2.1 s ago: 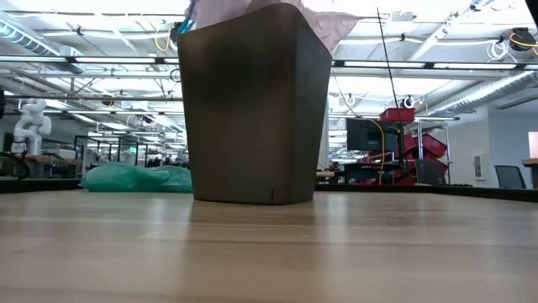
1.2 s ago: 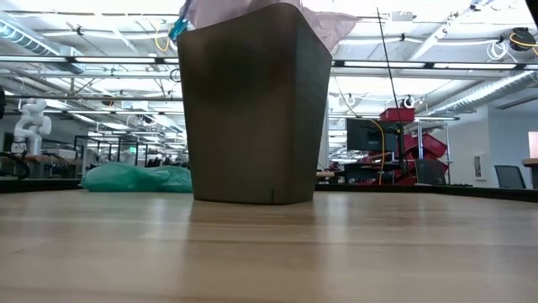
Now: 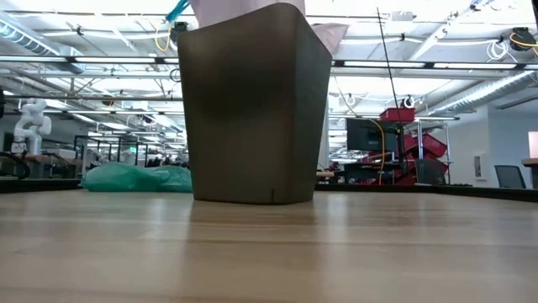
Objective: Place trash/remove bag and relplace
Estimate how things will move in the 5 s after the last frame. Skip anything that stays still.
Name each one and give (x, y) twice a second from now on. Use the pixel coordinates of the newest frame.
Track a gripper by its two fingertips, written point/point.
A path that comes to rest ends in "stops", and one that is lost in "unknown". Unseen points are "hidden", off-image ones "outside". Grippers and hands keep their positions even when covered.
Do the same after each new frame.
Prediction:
pink trash bag: (256, 54) (254, 56) (252, 57) (249, 58) (250, 58) (255, 57) (254, 58) (249, 60) (243, 63) (242, 64) (247, 62)
robot's right gripper: outside outside outside outside outside outside outside outside outside/(200, 22) (214, 33)/(214, 33) (224, 29)/(224, 29)

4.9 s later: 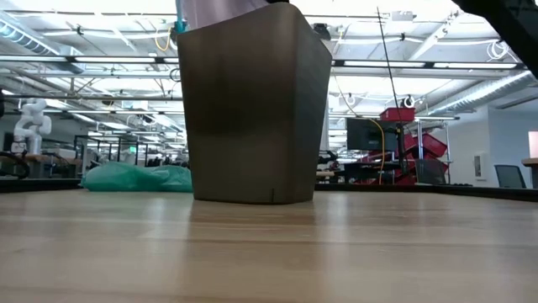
pink trash bag: (245, 63) (255, 55) (266, 48) (264, 52) (268, 52) (265, 55) (259, 59) (254, 63) stops
robot's right gripper: (222, 40)/(222, 40) outside outside outside outside outside/(307, 8) outside outside/(228, 16) (213, 5)/(216, 17) (212, 6)/(212, 10) outside

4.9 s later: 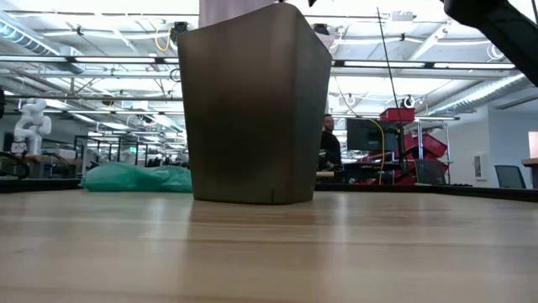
pink trash bag: (253, 66) (258, 63) (261, 61) (262, 59) (263, 57) (263, 54) (264, 47) stops

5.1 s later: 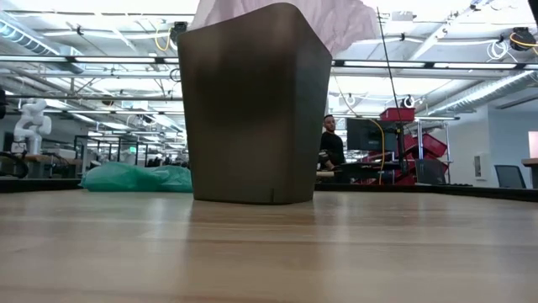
pink trash bag: (268, 46) (267, 49) (267, 47) (257, 42) (255, 38) (256, 33) (265, 20) (281, 3) (343, 17) (357, 48) (408, 100)
robot's right gripper: outside outside outside outside outside outside outside outside outside (310, 16)/(310, 16) (354, 62)/(354, 62)

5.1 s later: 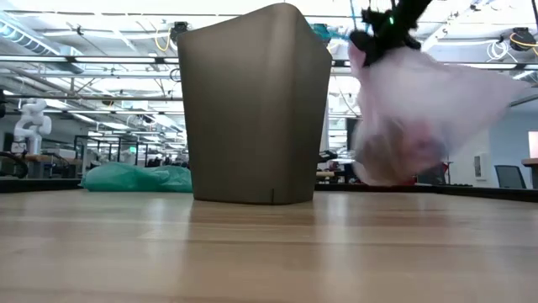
pink trash bag: (420, 112) (425, 126) (429, 140) (432, 150) (427, 147) (429, 151) (438, 160) (440, 162) (437, 160) stops
robot's left gripper: outside outside outside outside outside outside outside outside outside (179, 29)/(179, 29) (176, 79)/(176, 79)
robot's right gripper: (362, 71)/(362, 71) (361, 101)/(361, 101) (372, 140)/(372, 140) (361, 121)/(370, 124) (356, 78)/(367, 82) (390, 103)/(390, 103) (410, 163)/(410, 163) (408, 151)/(408, 151) (390, 101)/(390, 101) (387, 86)/(387, 86) (380, 77)/(380, 77)

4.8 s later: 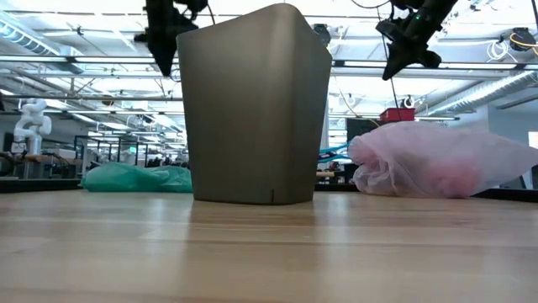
robot's left gripper: (165, 67)/(165, 67) (172, 99)/(172, 99) (160, 128)/(162, 128) (153, 132)/(160, 133) (153, 153)/(159, 155) (154, 159)/(160, 161) (159, 160)/(159, 160) (161, 129)/(161, 129) (161, 117)/(163, 117) (152, 144)/(158, 146) (146, 161)/(151, 164)
robot's right gripper: (383, 80)/(383, 80) (375, 74)/(375, 74) (369, 69)/(369, 69) (365, 65)/(365, 65) (365, 65)/(365, 65) (364, 65)/(364, 65) (364, 65)/(364, 65) (362, 62)/(362, 62) (356, 56)/(356, 56) (347, 45)/(347, 45) (341, 37)/(341, 37)

